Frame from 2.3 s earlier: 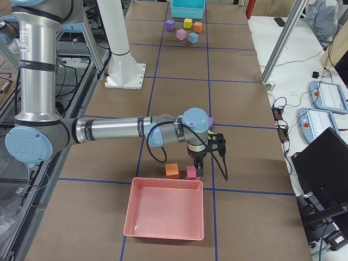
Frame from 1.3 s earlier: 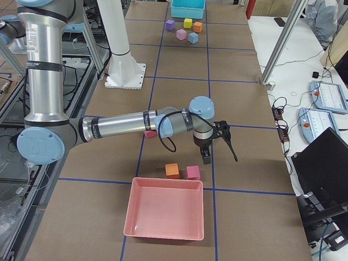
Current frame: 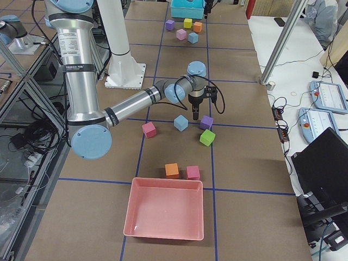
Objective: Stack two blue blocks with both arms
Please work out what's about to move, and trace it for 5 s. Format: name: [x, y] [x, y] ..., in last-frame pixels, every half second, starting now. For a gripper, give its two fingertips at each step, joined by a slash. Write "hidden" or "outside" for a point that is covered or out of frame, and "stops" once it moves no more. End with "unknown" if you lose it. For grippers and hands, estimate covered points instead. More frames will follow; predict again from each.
robot's right gripper: [195, 106]/[195, 119] [186, 103]/[188, 114] [182, 102]/[188, 112] [182, 104]/[191, 113] [185, 109]/[195, 118] [184, 112]/[194, 121] [182, 112]/[191, 122] [180, 114]/[188, 123] [178, 114]/[186, 124] [177, 115]/[185, 124] [176, 117]/[184, 126]

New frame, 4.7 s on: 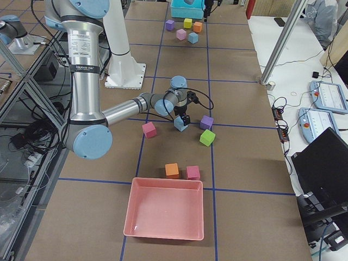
light blue block: [181, 123] [181, 123] [181, 123] [181, 122] [182, 117] [183, 103] [185, 90] [185, 82] [184, 79] [184, 77] [185, 76]
robot's left gripper: [208, 16]/[205, 21] [207, 16]/[204, 22] [207, 18]/[204, 23] [205, 20]/[202, 26] [203, 24]/[200, 29] [203, 27]/[199, 33] [202, 31]/[197, 36] [198, 32]/[193, 37] [195, 33]/[190, 38] stops
robot's right gripper: [177, 115]/[185, 125] [176, 117]/[184, 126] [176, 118]/[183, 126] [177, 119]/[182, 125] [180, 116]/[185, 122] [184, 102]/[188, 108] [186, 84]/[188, 91] [185, 76]/[186, 83] [184, 75]/[185, 81] [184, 75]/[184, 82] [185, 73]/[185, 79]

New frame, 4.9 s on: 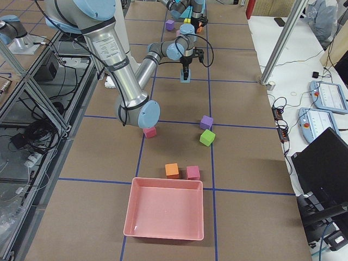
robot's left gripper: [194, 34]/[189, 38] [194, 35]/[190, 38] [194, 36]/[191, 38] [197, 34]/[195, 37] [199, 31]/[198, 34] [200, 31]/[199, 34] [200, 31]/[199, 34] [200, 31]/[200, 34] [200, 32]/[201, 35] [198, 39]/[199, 42] [194, 49]/[195, 53]
robot's right gripper: [185, 73]/[185, 79] [186, 71]/[185, 77] [184, 71]/[183, 76] [181, 72]/[181, 77] [180, 74]/[180, 79] [182, 71]/[181, 77] [182, 71]/[182, 76] [182, 68]/[182, 76] [185, 66]/[184, 75] [194, 72]/[194, 83] [200, 84]/[202, 95]

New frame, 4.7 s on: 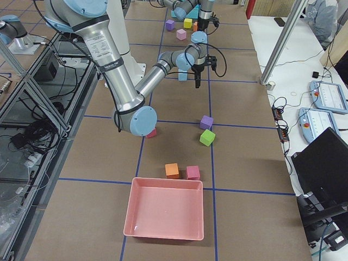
robot's left gripper: [197, 42]/[198, 46] [193, 52]/[194, 56] [191, 57]/[192, 61] [187, 61]/[188, 65] [185, 62]/[186, 67] [185, 62]/[186, 67] [187, 60]/[188, 67] [192, 51]/[192, 58] [202, 35]/[202, 41] [213, 13]/[210, 19] outside/[215, 2]
robot's right gripper: [196, 76]/[197, 87] [200, 86]/[202, 97] [200, 87]/[202, 98] [200, 87]/[202, 98] [200, 88]/[202, 99] [200, 87]/[202, 98] [200, 87]/[202, 98] [200, 87]/[203, 98] [204, 90]/[207, 101] [216, 99]/[218, 111] [218, 119]/[220, 134]

